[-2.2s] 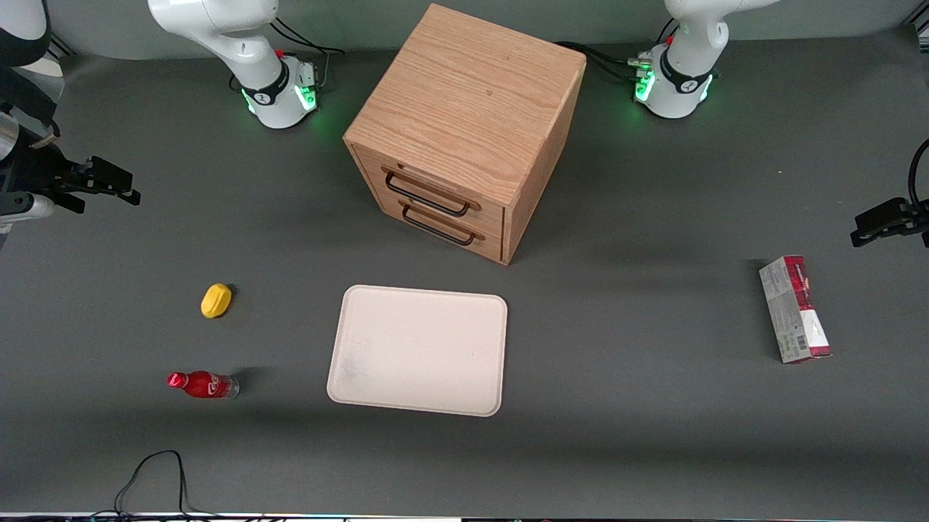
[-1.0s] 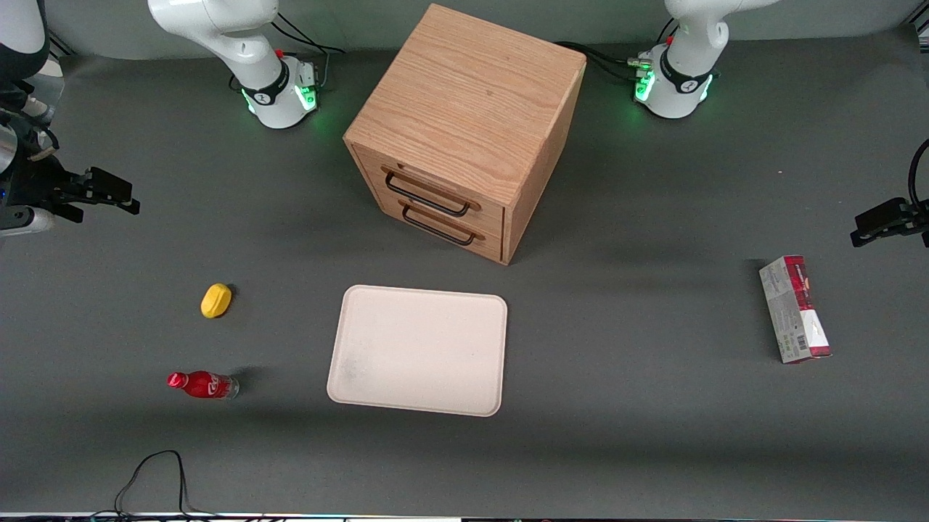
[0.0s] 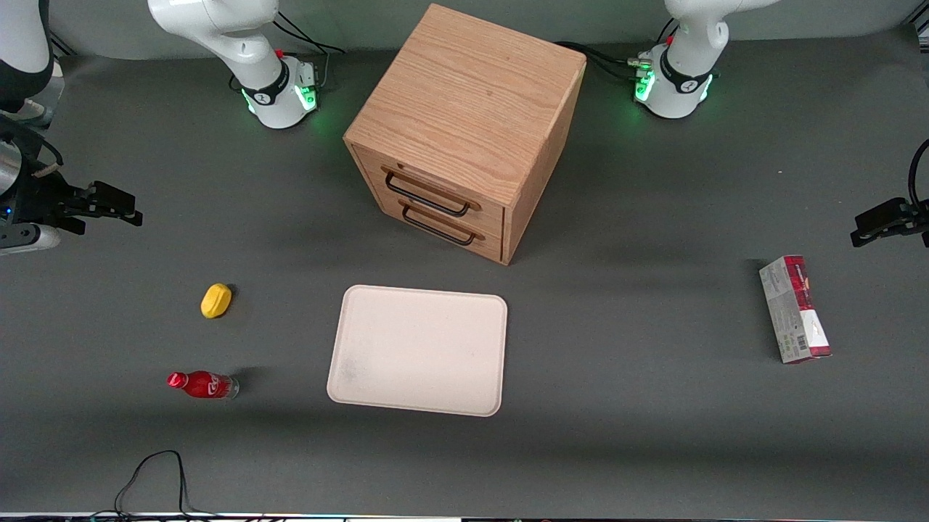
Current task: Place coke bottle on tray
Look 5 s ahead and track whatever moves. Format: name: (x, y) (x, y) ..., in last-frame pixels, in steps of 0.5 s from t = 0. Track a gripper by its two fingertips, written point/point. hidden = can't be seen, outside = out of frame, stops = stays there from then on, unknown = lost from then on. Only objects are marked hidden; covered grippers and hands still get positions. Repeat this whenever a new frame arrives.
red coke bottle: (205, 384) (205, 384) (205, 384) (205, 384) (205, 384) (205, 384) (205, 384) (205, 384) (200, 379) (173, 339) (152, 282)
gripper: (87, 229)/(139, 222) (81, 254)/(135, 246) (88, 319)/(144, 311) (115, 361)/(167, 354) (143, 376)/(191, 371) (159, 378)/(204, 373) (160, 381)/(203, 375) (177, 379)/(192, 377) (177, 380)/(192, 378) (135, 339)/(152, 337) (98, 261)/(117, 257)

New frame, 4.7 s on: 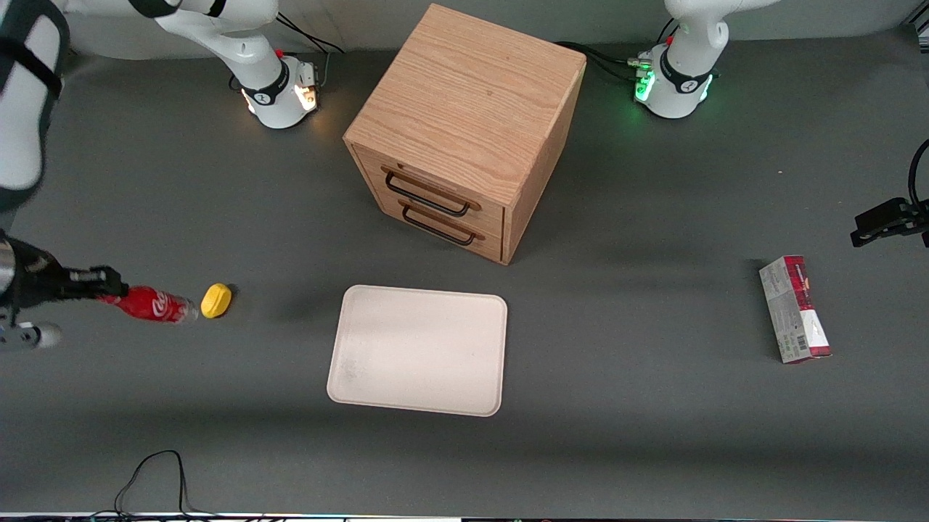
red coke bottle: (151, 304) (155, 263) (247, 283) (314, 316) (338, 359) (344, 380) stops
gripper: (107, 292)/(126, 289) (108, 248)/(126, 245) (203, 261)/(221, 259) (288, 299)/(305, 299) (315, 355)/(331, 355) (318, 369)/(334, 369) (319, 369)/(334, 369) (304, 368)/(346, 368) (272, 356)/(320, 356) (192, 309)/(242, 308) (149, 246)/(195, 246)

